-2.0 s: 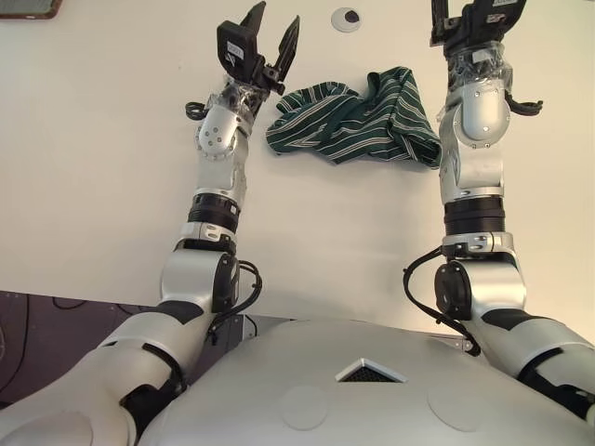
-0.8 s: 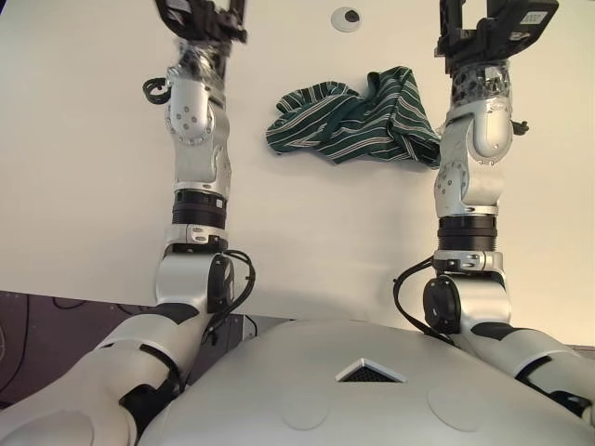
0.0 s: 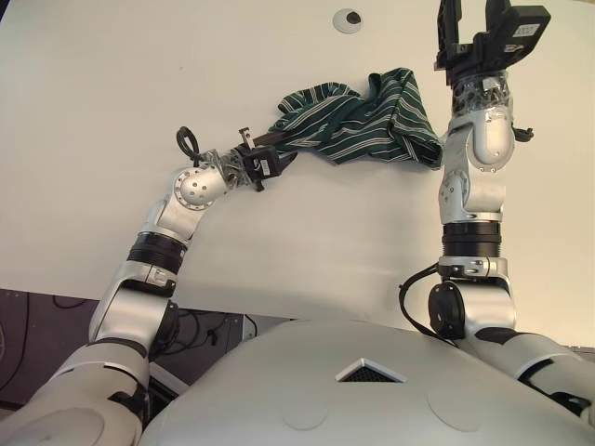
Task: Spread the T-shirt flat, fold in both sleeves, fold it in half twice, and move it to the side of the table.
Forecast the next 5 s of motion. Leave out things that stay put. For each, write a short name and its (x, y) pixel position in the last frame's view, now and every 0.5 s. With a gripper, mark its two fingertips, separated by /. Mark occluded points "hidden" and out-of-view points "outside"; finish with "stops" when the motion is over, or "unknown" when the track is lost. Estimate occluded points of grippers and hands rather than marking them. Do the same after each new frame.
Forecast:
green striped T-shirt: (358, 121) (358, 117) (341, 121) (325, 124) (319, 123) (319, 122) (327, 88) (322, 26) (326, 6) (322, 101) (297, 201)
left gripper: (296, 135)/(297, 153) (276, 68)/(280, 73) (279, 40)/(282, 46) (282, 13)/(284, 19) (290, 0)/(292, 5) (297, 0)/(299, 5) outside outside outside (216, 164)/(216, 170) (204, 273)/(198, 291)
right gripper: (448, 0)/(497, 0) (453, 0)/(506, 0) (430, 60)/(462, 62) (408, 120)/(419, 123) (395, 125)/(399, 129) (377, 135)/(377, 140) (424, 30)/(422, 35) outside outside (415, 199)/(413, 204) (402, 261)/(404, 277)

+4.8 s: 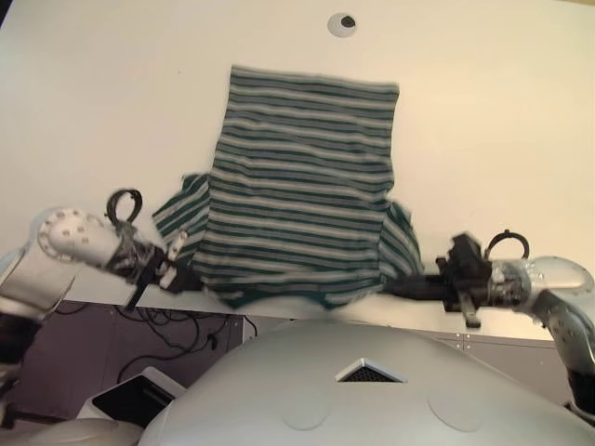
green striped T-shirt: (297, 193) (297, 214) (319, 165) (311, 144) (313, 145) (315, 145) (318, 144) (324, 145) stops
left gripper: (210, 282)/(208, 288) (195, 259)/(182, 295) (287, 106)/(285, 123) (138, 79)/(157, 90) (167, 129)/(174, 136) (193, 150)/(193, 154) (221, 133)/(222, 137) (282, 156)/(282, 161) (261, 117)/(261, 124) (248, 94)/(248, 102) (244, 88)/(242, 95)
right gripper: (383, 283)/(383, 290) (430, 228)/(436, 257) (391, 100)/(383, 119) (521, 25)/(558, 19) (503, 54)/(535, 50) (490, 69)/(520, 67) (482, 69)/(511, 65) (458, 82)/(483, 78) (434, 167)/(442, 169) (416, 195)/(416, 200) (408, 182)/(408, 187)

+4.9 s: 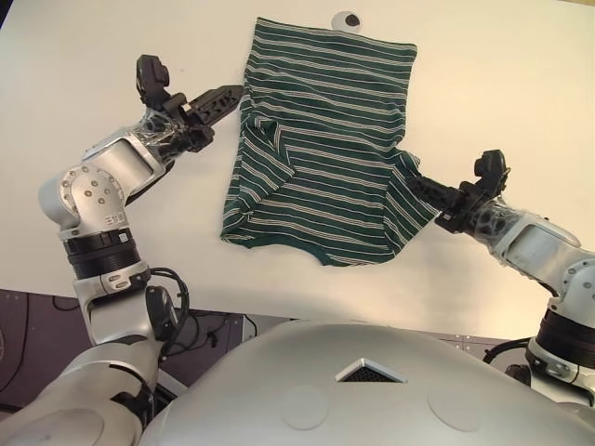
green striped T-shirt: (323, 146) (322, 145) (321, 145) (319, 144) (318, 144) (318, 144) (318, 144) (319, 145) (320, 167) (321, 156) (322, 123)
left gripper: (244, 87)/(243, 95) (240, 89)/(237, 97) (234, 94)/(233, 102) (222, 106)/(229, 116) (211, 119)/(226, 130) (226, 180)/(230, 202) (240, 229)/(236, 258) (248, 232)/(247, 245) (241, 238)/(240, 244) (246, 168)/(246, 173) (265, 78)/(267, 85)
right gripper: (406, 178)/(406, 183) (416, 198)/(417, 203) (419, 210)/(420, 215) (396, 192)/(397, 198) (373, 175)/(375, 180) (380, 219)/(376, 237) (384, 254)/(377, 279) (377, 254)/(375, 265) (404, 263)/(404, 268) (417, 186)/(417, 192) (401, 83)/(400, 91)

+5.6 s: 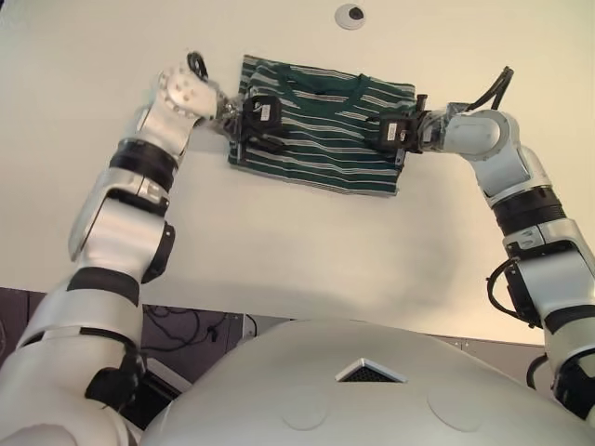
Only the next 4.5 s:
green striped T-shirt: (321, 127) (317, 125) (314, 123) (311, 121) (318, 152) (325, 183) (383, 127) (428, 92) (453, 90) (468, 89)
left gripper: (289, 130)/(287, 150) (294, 145)/(292, 164) (298, 159)/(297, 178) (303, 174)/(301, 192) (293, 153)/(293, 167) (284, 132)/(285, 142) (242, 49)/(259, 53) (215, 1)/(241, 1) (211, 4)/(236, 2) (208, 6)/(232, 3)
right gripper: (366, 119)/(364, 140) (369, 127)/(370, 150) (372, 134)/(376, 160) (376, 142)/(381, 170) (381, 156)/(383, 174) (386, 169)/(386, 178) (404, 123)/(406, 141) (433, 78)/(441, 97) (476, 33)/(497, 42) (502, 7)/(531, 8)

